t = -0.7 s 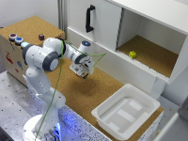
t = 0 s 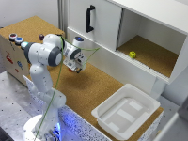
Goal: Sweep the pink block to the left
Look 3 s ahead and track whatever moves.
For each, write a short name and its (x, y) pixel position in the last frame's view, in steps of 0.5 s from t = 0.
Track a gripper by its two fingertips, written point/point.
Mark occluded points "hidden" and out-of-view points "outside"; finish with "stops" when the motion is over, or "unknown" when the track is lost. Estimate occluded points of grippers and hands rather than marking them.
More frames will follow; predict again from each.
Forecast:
gripper: (75, 67)/(75, 67) (74, 65)/(74, 65) (74, 61)/(71, 59) (76, 61)/(68, 57) (76, 60)/(66, 58) (75, 58)/(65, 59) (71, 57)/(63, 61)

